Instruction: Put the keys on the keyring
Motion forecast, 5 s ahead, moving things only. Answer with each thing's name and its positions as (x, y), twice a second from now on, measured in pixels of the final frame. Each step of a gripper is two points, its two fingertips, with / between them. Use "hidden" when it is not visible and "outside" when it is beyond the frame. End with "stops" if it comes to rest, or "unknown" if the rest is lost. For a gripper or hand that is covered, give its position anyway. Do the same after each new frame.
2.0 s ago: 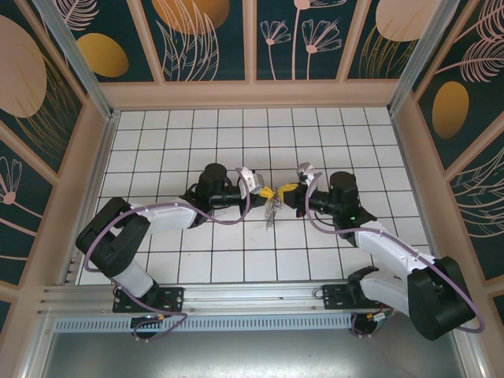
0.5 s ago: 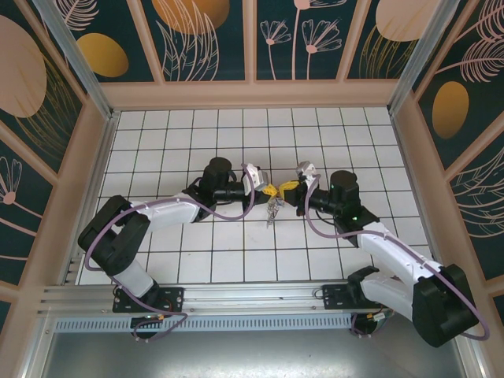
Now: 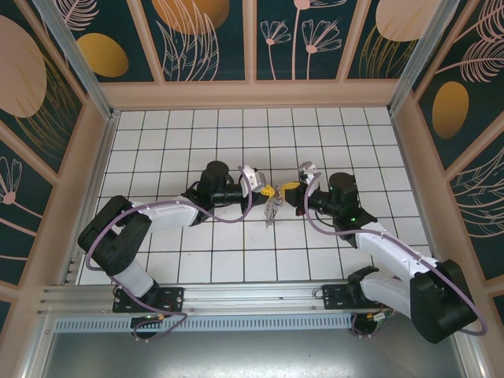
robot's right gripper: (282, 188)/(282, 188) (279, 191)/(279, 190) (277, 190)/(277, 189) (279, 190)/(279, 190) (276, 189)/(276, 189) (276, 189)/(276, 189) (276, 189)/(276, 189) (279, 183)/(279, 183) (284, 190)/(286, 189) (276, 198)/(276, 197) (283, 192)/(284, 191)

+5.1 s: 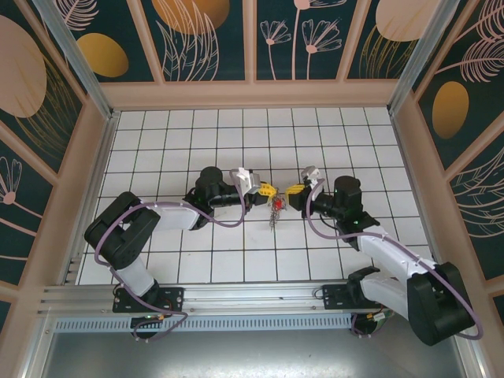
metal key organizer with rings: (273, 209) (273, 209) (273, 208) (271, 207) (266, 209) (263, 205) (254, 200) (255, 206) (258, 214) stops
key with red tag: (278, 202) (277, 202) (276, 201) (275, 201) (274, 202) (268, 197) (263, 193) (268, 196) (273, 199) stops
robot's left gripper: (275, 192)/(275, 192) (275, 193)/(275, 193) (275, 191)/(276, 191) (274, 192)/(274, 192) (274, 192)/(274, 193) (269, 186)/(270, 187) (262, 180)/(262, 181) (279, 203)/(279, 204) (279, 208)/(279, 212) (266, 181)/(270, 192) (199, 158)/(227, 169)
robot's right gripper: (285, 192)/(287, 190) (278, 196)/(280, 194) (276, 193)/(277, 192) (283, 187)/(285, 185) (286, 186)/(289, 183) (293, 180)/(299, 177) (298, 178)/(304, 175) (312, 172)/(321, 171) (314, 175)/(322, 175) (324, 169)/(336, 171) (352, 161)/(378, 173)

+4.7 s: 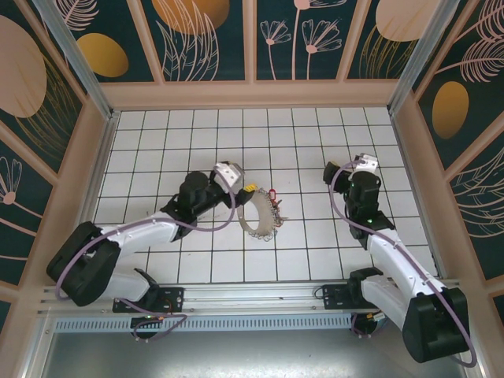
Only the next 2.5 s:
robot's left gripper: (238, 167)/(254, 184) (171, 165)/(201, 167) (149, 169)/(179, 167) (150, 170)/(179, 169) (143, 174)/(172, 175) (138, 171)/(166, 169)
robot's right gripper: (334, 163)/(358, 170) (353, 164)/(379, 175) (342, 172)/(368, 177) stops

